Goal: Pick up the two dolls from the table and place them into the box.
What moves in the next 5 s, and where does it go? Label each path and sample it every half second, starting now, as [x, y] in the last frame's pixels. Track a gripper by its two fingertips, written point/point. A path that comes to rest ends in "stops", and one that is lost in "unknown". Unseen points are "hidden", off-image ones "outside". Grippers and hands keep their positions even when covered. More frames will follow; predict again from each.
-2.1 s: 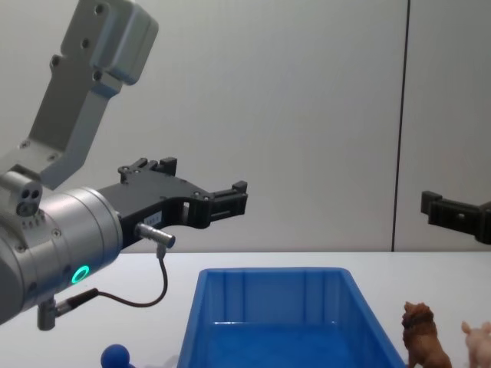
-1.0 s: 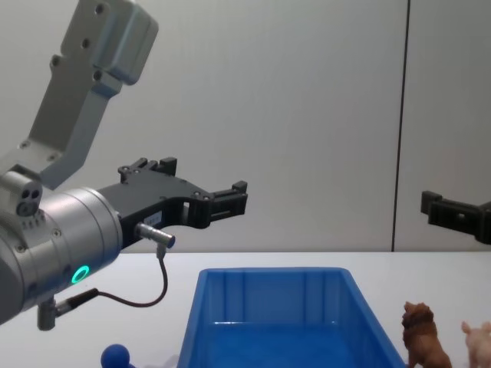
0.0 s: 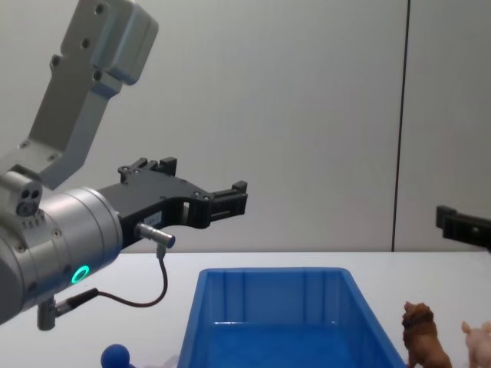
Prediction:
pink toy pig: [486, 352] [486, 352] [486, 352] [486, 352] [486, 351] [480, 335] [457, 275] [383, 261] [273, 364] [259, 366] [259, 366]
right gripper: [443, 218]/[489, 209] [459, 272]/[489, 259] [475, 326]/[489, 310] outside outside outside [440, 299]/[471, 291] [374, 260]/[409, 251] [312, 270]/[365, 257] [331, 276]/[403, 261] [390, 282]/[464, 267]

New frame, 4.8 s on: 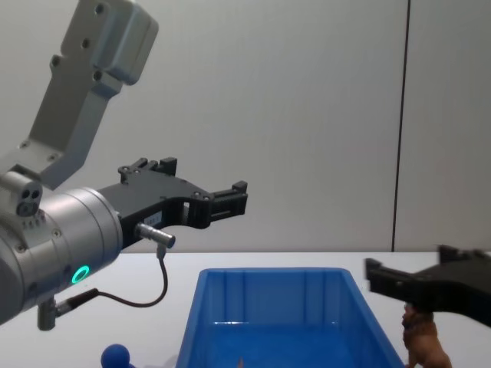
brown toy lion: [425, 343] [425, 343] [425, 343] [425, 343] [430, 330] [409, 275] [340, 279] [256, 332] [241, 345] stops
left gripper: [170, 168]/[242, 194] [170, 168]/[242, 194] [170, 168]/[242, 194] [170, 168]/[242, 194] [170, 168]/[242, 194] [170, 168]/[242, 194] [170, 168]/[242, 194] [170, 168]/[242, 194] [170, 168]/[242, 194] [168, 170]/[239, 196] [149, 184]/[219, 208]
right gripper: [371, 271]/[446, 256] [419, 299]/[489, 284] [413, 354]/[485, 333] [412, 366]/[460, 361] [425, 356]/[456, 350] [406, 304]/[434, 298] [338, 260]/[371, 256] [306, 257]/[360, 251] [352, 258]/[421, 252] [405, 259]/[476, 253] [432, 257]/[489, 253]

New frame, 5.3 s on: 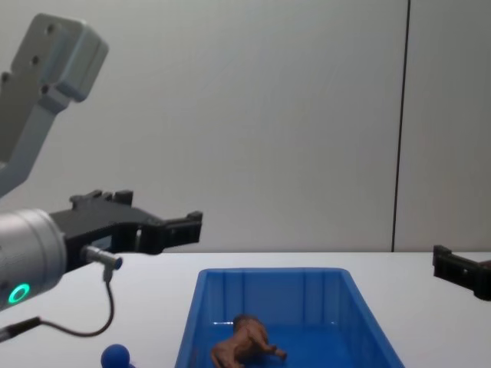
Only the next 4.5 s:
blue toy figure: [117, 366] [117, 366] [117, 366] [117, 366] [117, 366] [117, 344] [142, 329] [204, 335] [265, 342] [302, 347]
left gripper: [127, 202]/[196, 224] [101, 250]/[169, 271] [94, 295]/[160, 315] [99, 322]/[149, 337] [105, 349]/[138, 359] [105, 329]/[132, 335] [125, 290]/[151, 294] [177, 238]/[208, 245] [229, 185]/[264, 196] [261, 154]/[298, 166]

